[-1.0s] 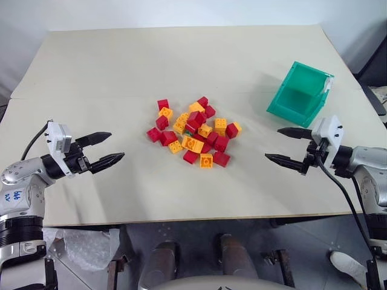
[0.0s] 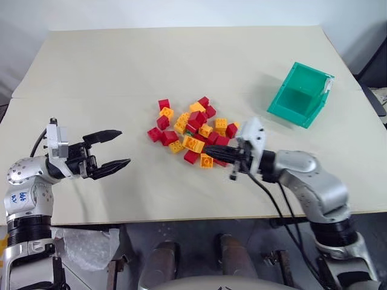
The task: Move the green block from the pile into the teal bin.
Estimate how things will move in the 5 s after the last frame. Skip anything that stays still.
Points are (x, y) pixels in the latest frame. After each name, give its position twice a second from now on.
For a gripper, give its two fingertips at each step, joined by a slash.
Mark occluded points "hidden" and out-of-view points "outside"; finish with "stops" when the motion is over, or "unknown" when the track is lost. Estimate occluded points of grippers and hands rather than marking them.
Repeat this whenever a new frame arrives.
green block: (190, 129) (187, 128) (184, 126) (189, 126) (187, 126) (187, 125) (186, 125) (187, 123) (182, 124) (177, 124) (173, 130)
long yellow block: (192, 144) (189, 144) (184, 144) (189, 144) (187, 144) (186, 143) (181, 139) (186, 139) (173, 138) (167, 138) (164, 146)
red block: (196, 119) (205, 110) (217, 98) (225, 96) (224, 96) (224, 96) hidden (224, 97) hidden hidden (214, 95)
left gripper: (122, 132)/(131, 160) (120, 129)/(131, 158) (118, 128)/(131, 157) (118, 126)/(131, 156) (118, 127)/(131, 156) (117, 129)/(132, 157) (115, 134)/(132, 161) stops
right gripper: (203, 149)/(204, 151) (195, 129)/(197, 131) (202, 111)/(204, 114) (229, 113)/(225, 126) (227, 113)/(219, 138) (190, 113)/(182, 136) (181, 115)/(174, 135) (194, 118)/(192, 143) (189, 109)/(187, 131) (180, 116)/(173, 137) (174, 124)/(170, 140)

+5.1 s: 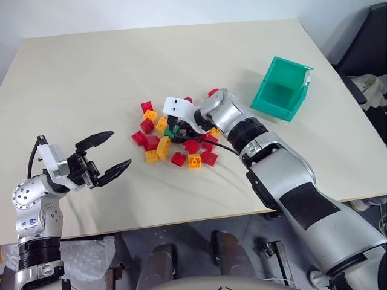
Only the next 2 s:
green block: (172, 131) (187, 111) (244, 87) (287, 68) (302, 83)
long yellow block: (163, 147) (166, 147) (175, 146) stops
red block: (214, 95) hidden (227, 96) stops
left gripper: (114, 132)/(131, 160) (123, 130)/(140, 158) (176, 103)/(191, 132) (201, 81)/(219, 105) (200, 77)/(218, 100)
right gripper: (174, 126)/(171, 140) (192, 106)/(186, 122) (247, 86)/(239, 99) (285, 66)/(278, 77) (299, 74)/(284, 88)

